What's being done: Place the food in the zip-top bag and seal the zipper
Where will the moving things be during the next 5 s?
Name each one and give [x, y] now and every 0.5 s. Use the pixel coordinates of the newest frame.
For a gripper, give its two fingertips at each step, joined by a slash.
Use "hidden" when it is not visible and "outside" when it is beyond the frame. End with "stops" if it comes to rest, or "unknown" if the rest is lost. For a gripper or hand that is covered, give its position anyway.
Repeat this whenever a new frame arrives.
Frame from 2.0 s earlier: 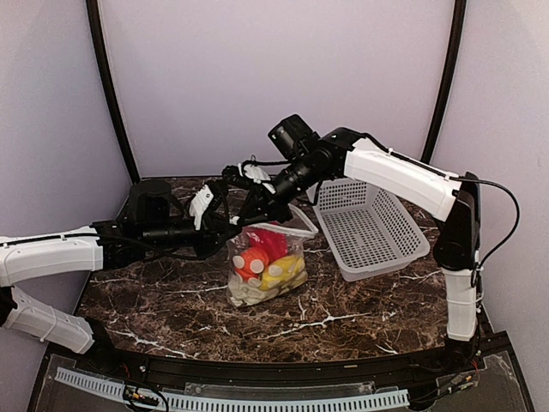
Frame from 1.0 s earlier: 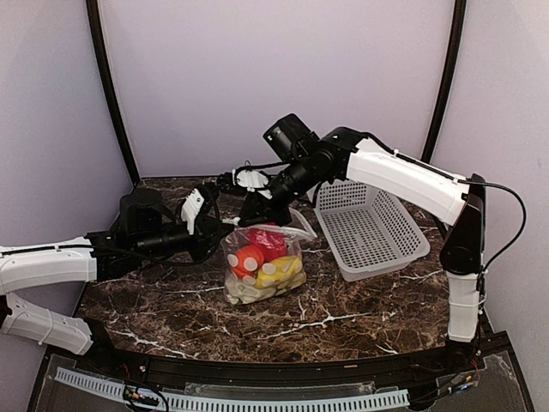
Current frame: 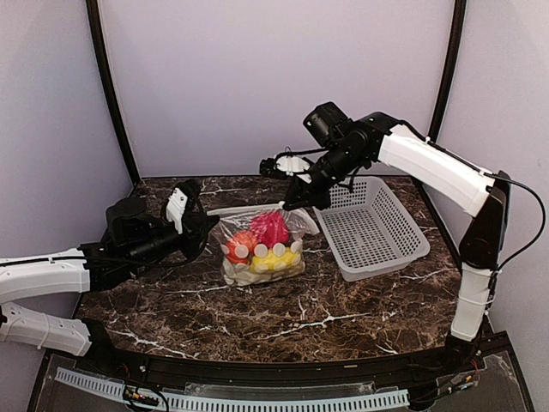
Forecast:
clear zip-top bag of food: [262, 244] [263, 244] [265, 248] [256, 252] [253, 252] [253, 252] [257, 250] [269, 231] [272, 245] [287, 245] [288, 245]
robot's left gripper: [216, 217]/[216, 217] [214, 220]/[215, 220] [216, 219]/[216, 220] [218, 225]/[218, 225] [218, 224]/[218, 224] [218, 225]/[218, 225] [217, 224]/[217, 224] [215, 219]/[216, 219] [218, 192]/[234, 205] [265, 194]/[276, 209] [282, 209]/[285, 215]
robot's right gripper: [288, 207]/[288, 205] [301, 208]/[301, 206] [308, 211]/[308, 209] [339, 222]/[340, 210] [315, 229]/[316, 222] [305, 235]/[305, 229] [307, 223]/[307, 223] [320, 187]/[320, 186] [321, 212]/[320, 211] [319, 200]/[319, 200] [319, 202]/[319, 202]

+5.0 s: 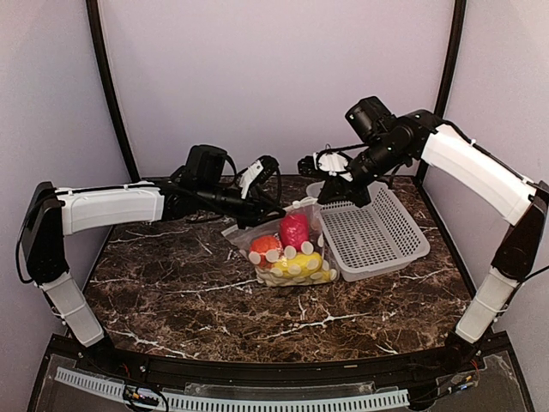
robot's left gripper: [282, 210]/[284, 215] [284, 214]/[284, 214] [292, 224]/[292, 224] [289, 222]/[289, 223] [288, 223]/[288, 223] [288, 225]/[288, 226] [286, 227]/[287, 227] [287, 224]/[287, 224] [288, 218]/[288, 219] [285, 220]/[286, 221] [277, 220]/[277, 220]
robot's right gripper: [319, 202]/[319, 202] [319, 210]/[317, 189] [304, 214]/[301, 196] [308, 216]/[305, 200] [309, 220]/[307, 207] [305, 219]/[303, 210] [303, 222]/[302, 217] [306, 219]/[305, 216] [312, 214]/[311, 212] [310, 217]/[309, 214] [327, 209]/[327, 206]

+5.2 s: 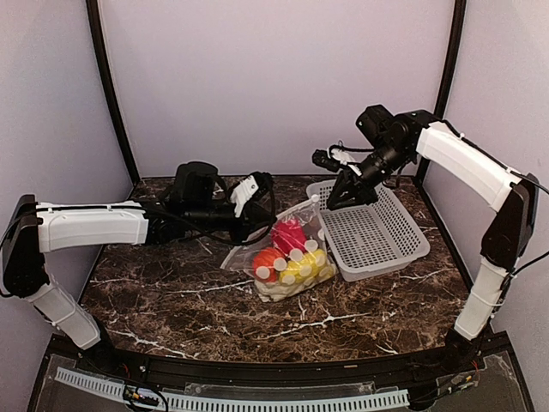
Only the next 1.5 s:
clear zip-top bag of food: [286, 251] [287, 254] [289, 261] [289, 279]
robot's left gripper: [275, 220]/[275, 220] [283, 180]/[284, 180] [289, 266]/[290, 275] [226, 177]/[247, 201]
robot's right gripper: [330, 208]/[329, 204] [340, 164]/[342, 153] [364, 175]/[370, 163] [384, 160]/[403, 149]

